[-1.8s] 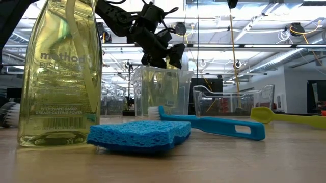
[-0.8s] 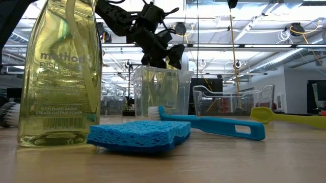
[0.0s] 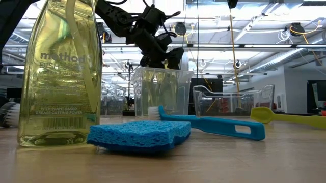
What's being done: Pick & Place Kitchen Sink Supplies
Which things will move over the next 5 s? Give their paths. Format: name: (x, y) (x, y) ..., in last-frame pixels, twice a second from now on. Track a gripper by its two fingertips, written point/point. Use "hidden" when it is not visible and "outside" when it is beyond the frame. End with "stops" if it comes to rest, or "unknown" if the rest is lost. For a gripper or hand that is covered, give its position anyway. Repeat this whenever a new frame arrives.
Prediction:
robot's left gripper: (168, 72)/(179, 70) (170, 72)/(180, 71) (167, 71)/(181, 68) (169, 60)/(184, 59) (164, 43)/(178, 41) (162, 5)/outside outside outside outside outside outside

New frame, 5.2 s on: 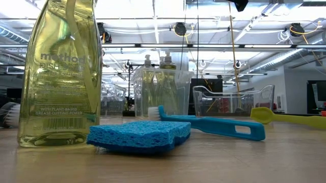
yellow dish soap bottle: (62, 71) (62, 71) (62, 71) (63, 71) (65, 71) (65, 71) (64, 69) (61, 67) (59, 64) (78, 54) (119, 29)

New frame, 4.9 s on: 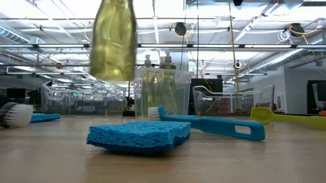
yellow dish soap bottle: (115, 34) (139, 11) (150, 7) (156, 5) (158, 4) (158, 4) (160, 9) (158, 12) (154, 32) (151, 50) (149, 57)
robot's left gripper: outside outside outside outside outside outside outside outside outside outside (108, 12)/(114, 5)
robot's right gripper: outside outside outside outside outside outside outside outside (144, 13)/(149, 18) (140, 30)/(146, 33) (139, 42)/(145, 44)

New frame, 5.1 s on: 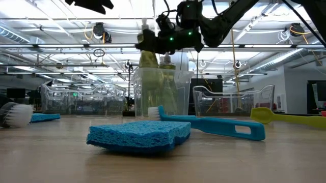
yellow dish soap bottle: (148, 59) (148, 61) (148, 65) (150, 82) (151, 85) stops
robot's left gripper: (108, 14)/(114, 8) (109, 20)/(116, 14) (109, 20)/(116, 15) (111, 18)/(118, 12) (111, 18)/(118, 12) (111, 18)/(118, 12) (112, 18)/(119, 11) (112, 17)/(118, 8) stops
robot's right gripper: (138, 44)/(144, 46) (138, 47)/(145, 49) (137, 48)/(146, 49) (137, 48)/(146, 48) (137, 48)/(146, 48) (137, 32)/(147, 32) outside outside outside (278, 15)/(283, 33) outside

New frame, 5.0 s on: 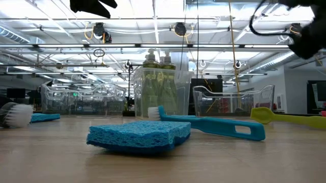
red dish brush: (324, 113) (324, 113) (324, 113) (324, 113) (321, 105) (296, 44) (231, 7) (192, 1) (170, 3) (165, 5) (160, 4)
robot's left gripper: (113, 17)/(118, 6) (113, 17)/(117, 6) (113, 17)/(118, 6) (116, 12)/(121, 0) (118, 9)/outside (119, 7)/outside outside outside outside outside (170, 4)/outside
robot's right gripper: outside outside outside outside outside (284, 56)/(286, 59) outside/(219, 3) outside outside outside outside

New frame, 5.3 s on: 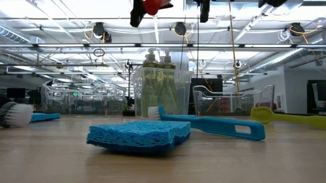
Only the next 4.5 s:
red dish brush: (155, 4) (153, 2) (152, 1) (153, 3) (137, 7) (110, 13) (83, 26) (71, 37) (71, 43) (71, 53)
robot's left gripper: (173, 3)/outside (176, 1)/outside outside outside (154, 15)/(155, 10) (112, 24)/(114, 20) (78, 37)/(80, 34) (68, 48)/(70, 46) (65, 53)/(66, 53) (65, 56)/(64, 57)
robot's right gripper: outside outside outside outside outside/(189, 0) outside outside/(199, 1) stops

